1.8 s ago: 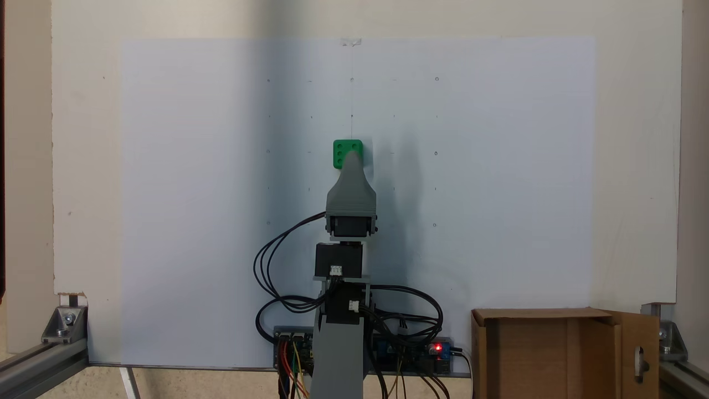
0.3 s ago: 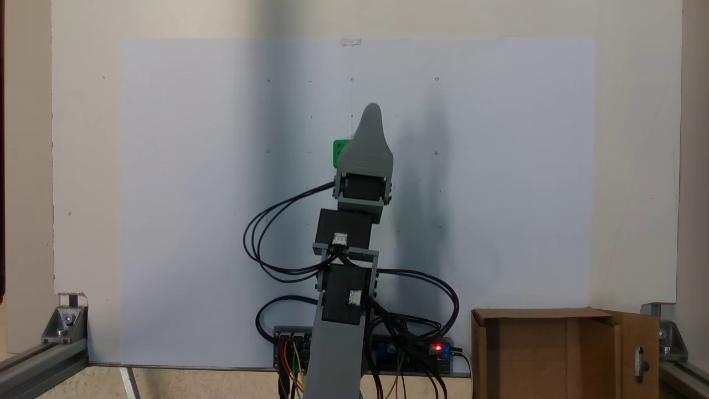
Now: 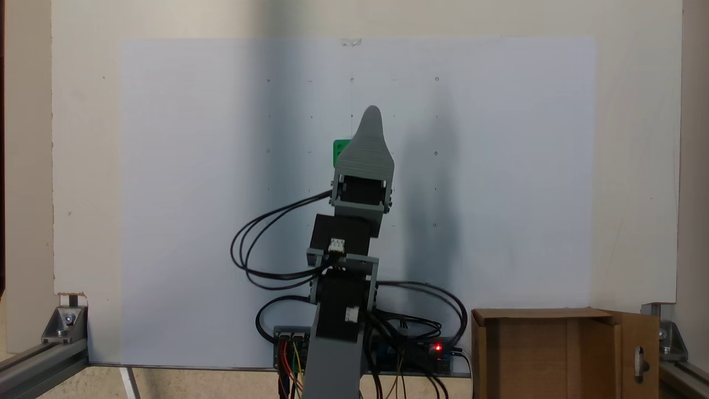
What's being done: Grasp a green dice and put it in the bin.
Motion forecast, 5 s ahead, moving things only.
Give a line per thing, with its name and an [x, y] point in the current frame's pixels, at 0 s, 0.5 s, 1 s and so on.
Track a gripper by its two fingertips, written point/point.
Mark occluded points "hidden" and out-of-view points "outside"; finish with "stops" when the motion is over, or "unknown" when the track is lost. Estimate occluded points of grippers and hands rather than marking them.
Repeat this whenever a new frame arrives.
gripper: [369, 105]/[364, 138] [373, 172]/[363, 216] [343, 175]/[342, 223] [333, 155]/[335, 203] [331, 133]/[333, 180] [341, 132]/[337, 177] [342, 125]/[336, 170] [344, 136]/[338, 177] [346, 133]/[340, 173] [349, 132]/[343, 172] [349, 138]/[344, 171]

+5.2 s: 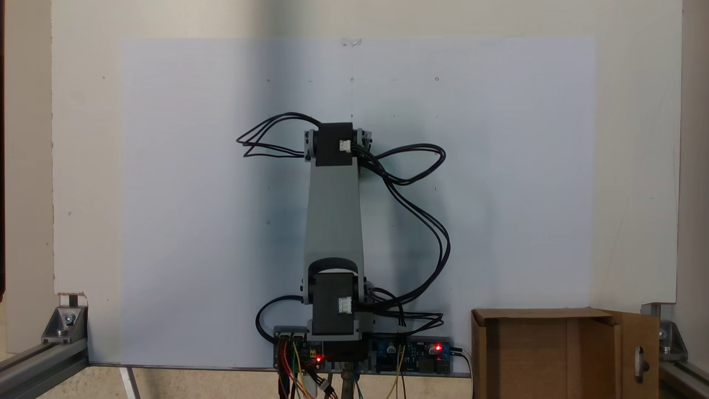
green dice: hidden hidden hidden hidden [536, 254] [564, 330] [565, 367] [550, 360] [537, 344] [532, 338] [532, 338]
gripper: [347, 150]/[344, 169] [350, 150]/[346, 170] [336, 139]/[333, 163] [352, 140]/[347, 165] [507, 194]/[488, 213] [624, 340]/[594, 342] [609, 378]/[581, 378] [608, 368]/[562, 369] [635, 353]/[580, 358] [617, 203]/[567, 229] [381, 52]/[385, 106]

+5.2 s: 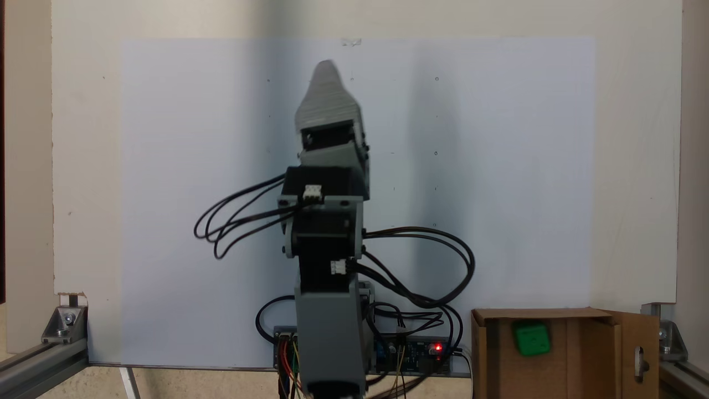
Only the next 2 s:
gripper: [324, 59]/[340, 112] [319, 108]/[334, 147] [341, 120]/[347, 153] [350, 148]/[354, 176] [338, 155]/[345, 175]

